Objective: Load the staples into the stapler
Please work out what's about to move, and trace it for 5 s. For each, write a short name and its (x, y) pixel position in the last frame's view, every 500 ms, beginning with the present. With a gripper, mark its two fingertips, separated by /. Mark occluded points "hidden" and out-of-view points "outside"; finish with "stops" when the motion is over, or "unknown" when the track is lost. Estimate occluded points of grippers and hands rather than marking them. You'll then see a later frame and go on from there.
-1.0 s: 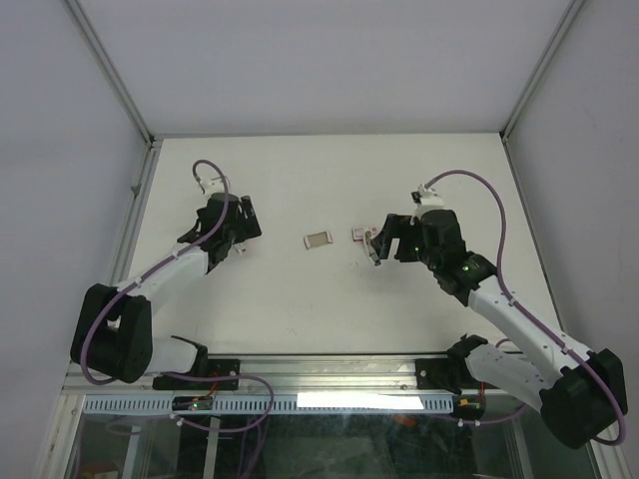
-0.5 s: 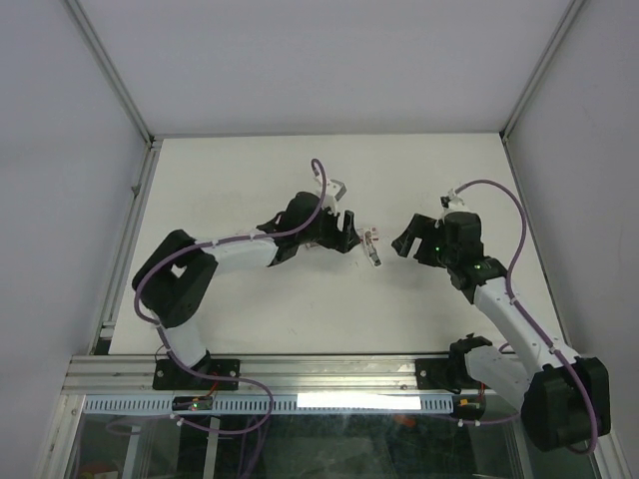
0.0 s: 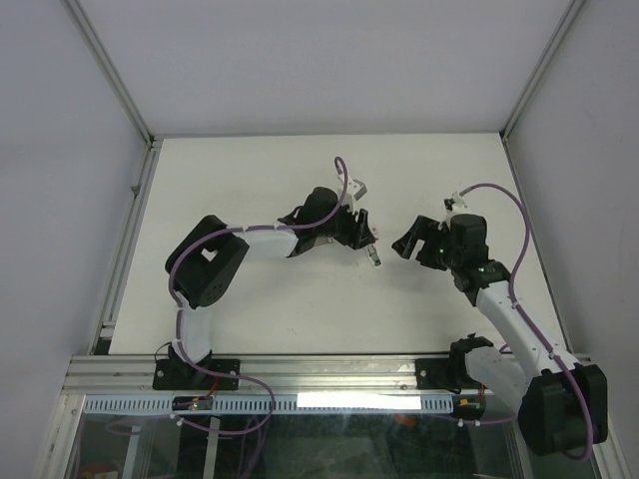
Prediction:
white stapler: (371, 251) (364, 254) (324, 261) (306, 262) hidden hidden hidden (313, 262) hidden (315, 265) (315, 265)
robot's left gripper: (363, 232)/(375, 239) (365, 235)/(368, 237) (310, 245)/(314, 247) (296, 251)/(301, 253) (302, 255)/(309, 258) (306, 262)/(328, 274) (288, 246)/(313, 250) (298, 254)/(320, 262) (307, 255)/(325, 264) (307, 270)/(321, 277) (307, 270)/(316, 275)
robot's right gripper: (394, 245)/(417, 252) (394, 246)/(416, 253) (392, 250)/(413, 257) (390, 251)/(411, 257) (390, 251)/(411, 258) (387, 252)/(408, 257) (345, 256)/(364, 255) (335, 257)/(354, 258) (339, 255)/(358, 255) (342, 253)/(361, 253) (346, 250)/(366, 251)

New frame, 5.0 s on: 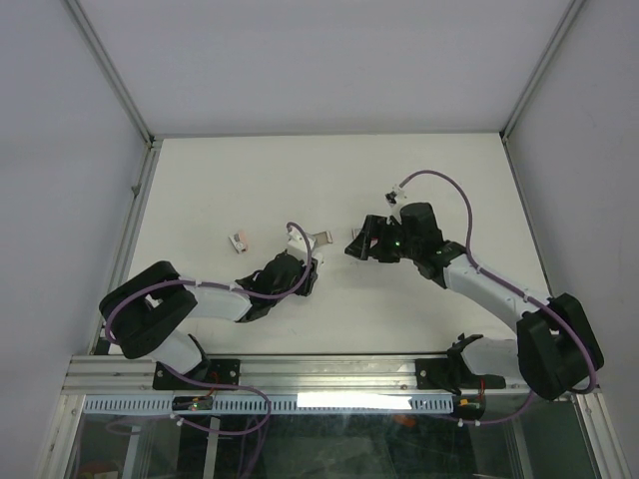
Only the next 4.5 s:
white stapler: (315, 265) (316, 264) (317, 265) (332, 270) (344, 270) (344, 269) hidden hidden hidden (261, 230)
pink and white mini stapler: (239, 242) (239, 242) (239, 242) (239, 242) (239, 242) (239, 242) hidden hidden hidden (222, 241)
robot's left gripper: (307, 270)/(316, 275) (309, 268)/(321, 274) (314, 269)/(320, 272) (335, 268)/(340, 274) (340, 272)/(345, 278) (339, 271)/(344, 277) (321, 260)/(328, 263) (259, 234)/(267, 232) (250, 239)/(280, 231) (177, 212)/(201, 192)
robot's right gripper: (347, 250)/(366, 251) (353, 250)/(373, 252) (355, 250)/(375, 253) (339, 260)/(357, 268) (337, 259)/(351, 267) (342, 259)/(347, 262) (356, 238)/(378, 245) (370, 238)/(397, 245) (370, 244)/(397, 250) (424, 210)/(452, 223)

